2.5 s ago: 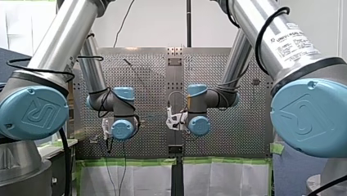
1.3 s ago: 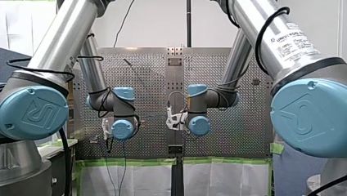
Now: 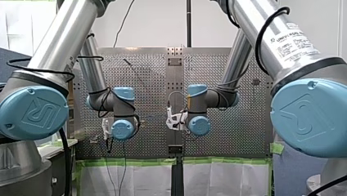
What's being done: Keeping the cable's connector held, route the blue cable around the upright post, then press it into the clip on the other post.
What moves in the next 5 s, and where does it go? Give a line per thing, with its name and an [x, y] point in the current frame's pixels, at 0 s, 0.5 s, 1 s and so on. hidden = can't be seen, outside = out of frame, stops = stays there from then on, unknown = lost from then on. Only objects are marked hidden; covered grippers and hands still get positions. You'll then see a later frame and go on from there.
blue cable: [125, 147] [125, 148] [123, 151] [122, 153] [119, 158] [121, 151] [121, 142] [124, 131] [124, 122] [121, 111] [113, 102]
robot's left gripper: [136, 120] [136, 119] [136, 119] [134, 127] [131, 142] [133, 135] [130, 125] [133, 104] [131, 91] [127, 72] [121, 49]
robot's right gripper: [186, 115] [186, 119] [187, 130] [187, 130] [187, 130] [184, 116] [179, 94] [178, 76] [176, 72] [175, 64] [171, 56]

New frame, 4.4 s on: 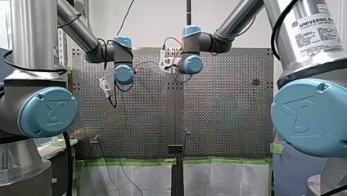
blue cable: [124, 114] [115, 104] [111, 97] [113, 98] [112, 102] [111, 104] [112, 107] [116, 111] [125, 120] [130, 124] [129, 127]
robot's left gripper: [129, 77] [122, 56] [121, 38] [119, 33] [115, 43] [117, 55] [118, 61] [120, 70] [124, 75] [125, 77] [126, 81]
robot's right gripper: [175, 67] [172, 58] [168, 52] [165, 50] [164, 49] [162, 50] [162, 57] [164, 70] [169, 83] [173, 91] [176, 102]

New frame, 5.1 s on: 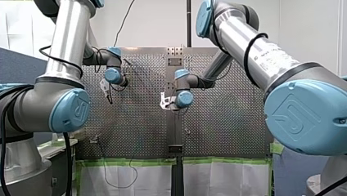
blue cable: [128, 128] [129, 130] [130, 130] [131, 130] [133, 129] [133, 128] [133, 127] [133, 126] [133, 125] stops
robot's right gripper: [176, 106] [174, 117] [175, 130] [177, 147] [183, 161] [191, 169] [198, 176] [202, 178] [201, 163] [203, 162] [207, 151]

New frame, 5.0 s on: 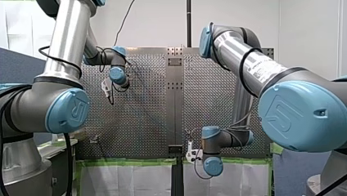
blue cable: [133, 122] [134, 120] [134, 120] [134, 120] [134, 120] [133, 121] [132, 121] [131, 121] [130, 120] [130, 118] [130, 116]
robot's left gripper: [127, 83] [128, 85] [129, 85] [129, 86] [127, 90] [122, 89] [118, 88] [114, 82] [118, 78] [117, 67] [112, 55]

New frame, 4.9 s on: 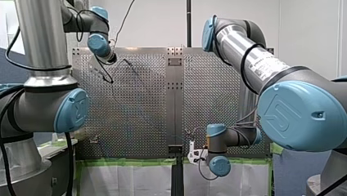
robot's left gripper: [113, 57] [115, 53] [117, 50] [117, 44] [123, 50] [122, 50] [121, 50] [123, 51] [121, 54] stops

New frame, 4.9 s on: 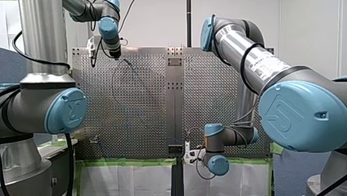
robot's left gripper: [118, 54] [128, 51] [143, 60] [149, 72] [142, 73] [141, 83] [139, 89] [137, 96] [135, 106] [137, 115] [142, 122]

